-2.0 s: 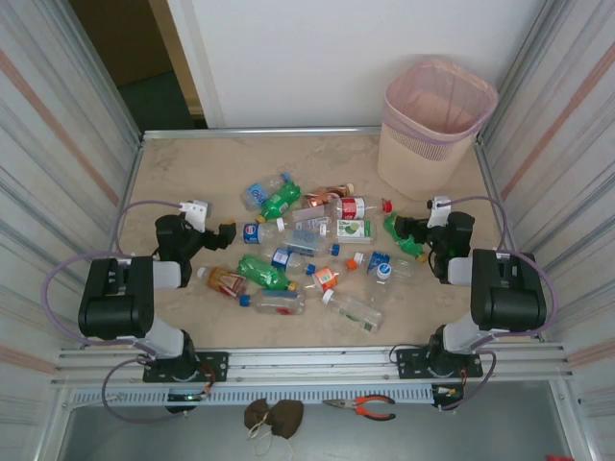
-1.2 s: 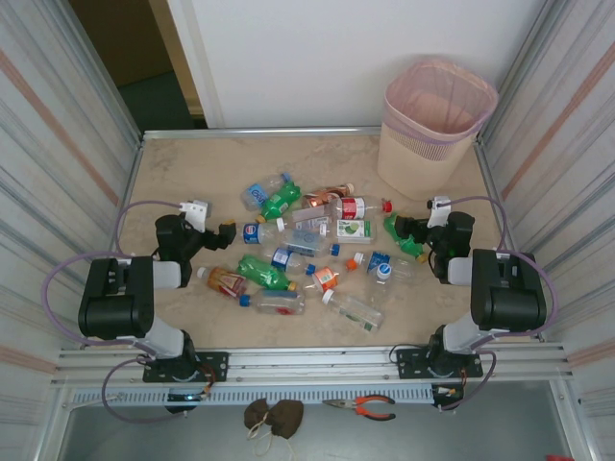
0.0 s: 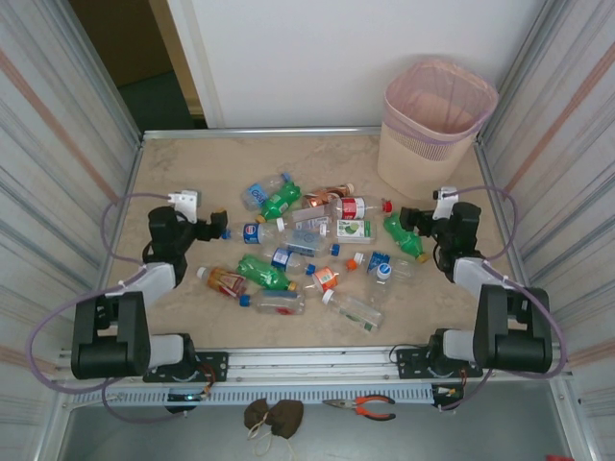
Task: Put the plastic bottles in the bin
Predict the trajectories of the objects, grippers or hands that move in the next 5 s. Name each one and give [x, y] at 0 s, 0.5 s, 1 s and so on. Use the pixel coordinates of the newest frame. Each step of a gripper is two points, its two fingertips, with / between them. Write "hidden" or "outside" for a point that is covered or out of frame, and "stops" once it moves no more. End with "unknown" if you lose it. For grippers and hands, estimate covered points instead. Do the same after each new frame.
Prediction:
clear bottle with white and blue cap: [380, 285] [380, 285] [380, 285] [380, 285] [380, 285] [380, 285] [380, 285] [380, 280] [382, 263] hidden [411, 115]
robot's left gripper: [190, 206]/[222, 211] [175, 202]/[205, 197] [179, 210]/[205, 202] [177, 216]/[203, 208] [172, 217]/[198, 208] [171, 217]/[198, 208] [171, 217]/[198, 208] [171, 216]/[198, 208] [169, 215]/[196, 207] stops
robot's right gripper: [406, 207]/[437, 206] [395, 212]/[426, 209] [393, 236]/[422, 243] [380, 266]/[412, 270] [370, 274]/[402, 275] [366, 277]/[395, 278] [366, 276]/[393, 276] [370, 277]/[393, 276] [374, 258]/[398, 258] [395, 193]/[420, 197] [409, 116]/[432, 121]

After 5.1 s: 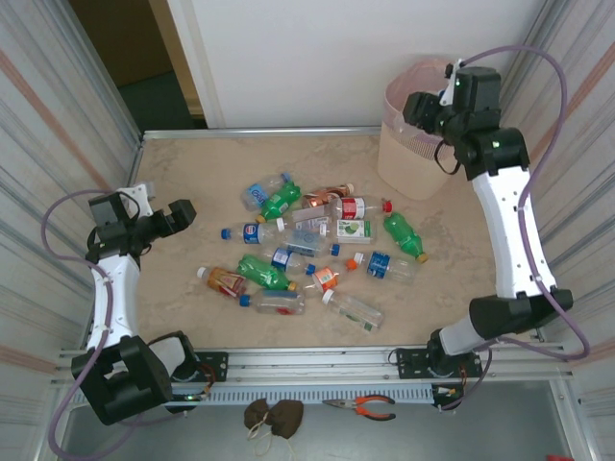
clear bottle with white and blue cap: [411, 115] [426, 103] hidden hidden hidden hidden hidden hidden hidden hidden hidden
robot's left gripper: [166, 217]/[192, 207] [166, 217]/[192, 208] [166, 218]/[192, 208] [166, 219]/[192, 208] [166, 219]/[192, 208] [172, 231]/[198, 219] [180, 261]/[203, 242] [198, 285]/[210, 264] [203, 281]/[211, 261] stops
robot's right gripper: [414, 104]/[438, 110] [431, 83]/[451, 92] [410, 115]/[425, 124] [402, 121]/[420, 132] [407, 112]/[431, 125] [421, 87]/[449, 99] [417, 114]/[444, 127] [414, 117]/[441, 129] [408, 118]/[435, 129] stops

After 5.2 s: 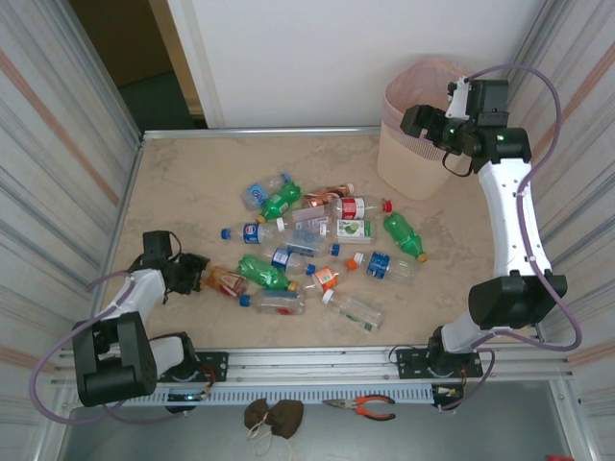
amber tea bottle with red label: [224, 280] [219, 270] [233, 233] [256, 211] [286, 217] [306, 211] [333, 171] [359, 131] [395, 109] [433, 92] [441, 116]
robot's left gripper: [206, 277]/[209, 266] [200, 262]/[203, 253] [202, 207]/[206, 202] [247, 176]/[251, 183] [288, 193]/[286, 207] [295, 207]/[292, 223] [288, 186]/[288, 220] [261, 171]/[279, 194] [263, 178]/[281, 198] stops
robot's right gripper: [407, 121]/[435, 132] [404, 128]/[432, 137] [340, 174]/[361, 166] [301, 195]/[309, 174] [298, 235]/[285, 202] [303, 243]/[294, 217] [311, 238]/[305, 215] [346, 150]/[358, 139] [431, 82]/[442, 91] [429, 88]/[436, 100] [436, 112]/[447, 125]

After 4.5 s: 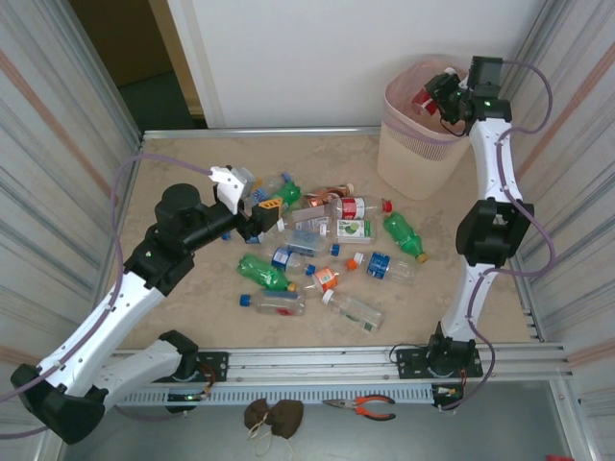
amber tea bottle with red label: [433, 92] [441, 116] [465, 124] [456, 125] hidden hidden hidden hidden hidden hidden hidden
bin with pink liner: [432, 128] [433, 130] [444, 139] stops
robot's left gripper: [263, 183]/[282, 201] [266, 181]/[285, 198] [269, 182]/[287, 199] [266, 182]/[285, 198] [265, 192]/[284, 207] [254, 209]/[273, 217] [253, 229]/[272, 228] [234, 265]/[243, 254] [244, 307]/[250, 290] [246, 313]/[249, 293] [246, 308]/[248, 291]
robot's right gripper: [429, 88]/[437, 100] [435, 112]/[446, 125] [463, 124]/[477, 132] [443, 117]/[458, 121] [424, 137]/[440, 141] [416, 149]/[437, 154] [417, 136]/[443, 142] [415, 110]/[444, 116] [412, 110]/[443, 115] [414, 109]/[445, 113] [417, 107]/[448, 111]

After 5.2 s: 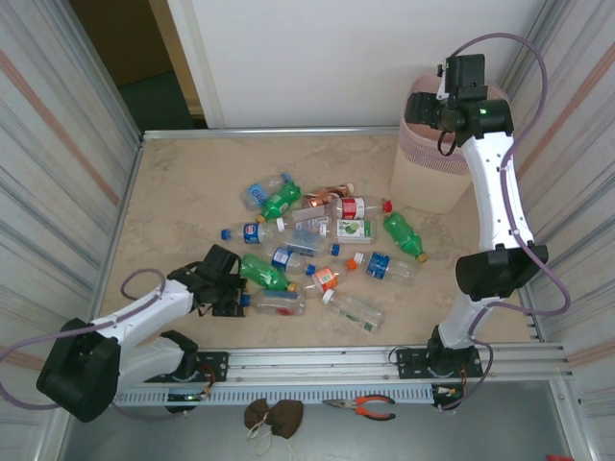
clear water bottle with blue cap: [274, 302] [274, 302] [270, 298] [258, 269] [266, 228] [280, 216] [293, 220] [297, 220] [305, 210] [346, 161] [387, 112]
robot's left gripper: [245, 308]/[247, 292] [245, 308]/[247, 296] [240, 300]/[241, 290] [226, 258]/[229, 249] [232, 189]/[237, 189] [275, 193]/[276, 206] [287, 191]/[287, 205] [288, 188]/[288, 202] [289, 190]/[289, 204] [274, 172]/[282, 209] [246, 171]/[269, 195]
robot's right gripper: [416, 109]/[448, 113] [416, 110]/[447, 114] [414, 109]/[446, 112] [384, 127]/[411, 125] [344, 160]/[356, 144] [318, 217]/[314, 177] [304, 244]/[296, 210] [301, 246]/[296, 214] [300, 240]/[297, 219] [307, 224]/[307, 206] [371, 136]/[383, 128]

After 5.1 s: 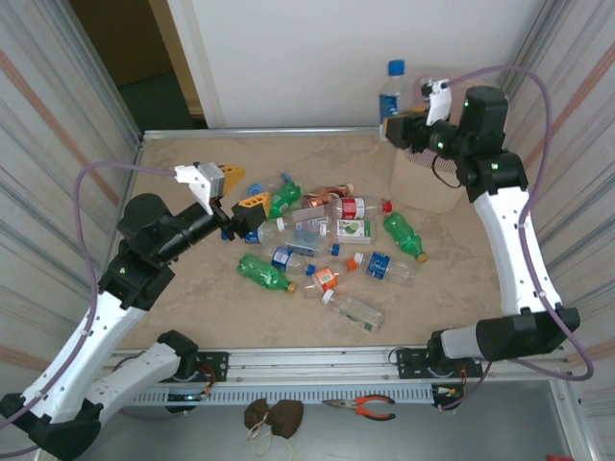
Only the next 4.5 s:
clear water bottle with blue cap: [395, 102] [465, 84] hidden hidden hidden hidden hidden hidden hidden hidden
robot's left gripper: [246, 172]/[269, 195] [249, 177]/[272, 197] [252, 179]/[275, 197] [255, 179]/[277, 195] [253, 182]/[275, 195] [242, 192]/[264, 196] [233, 230]/[252, 219] [227, 280]/[239, 257] [242, 277]/[252, 252] [251, 273]/[258, 254]
robot's right gripper: [386, 120]/[401, 116] [453, 94]/[470, 99] [449, 140]/[465, 144] [439, 164]/[456, 167] [433, 170]/[458, 174] [436, 144]/[464, 148] [434, 127]/[465, 130] [429, 132]/[460, 135] [421, 132]/[452, 135] [420, 132]/[452, 135]

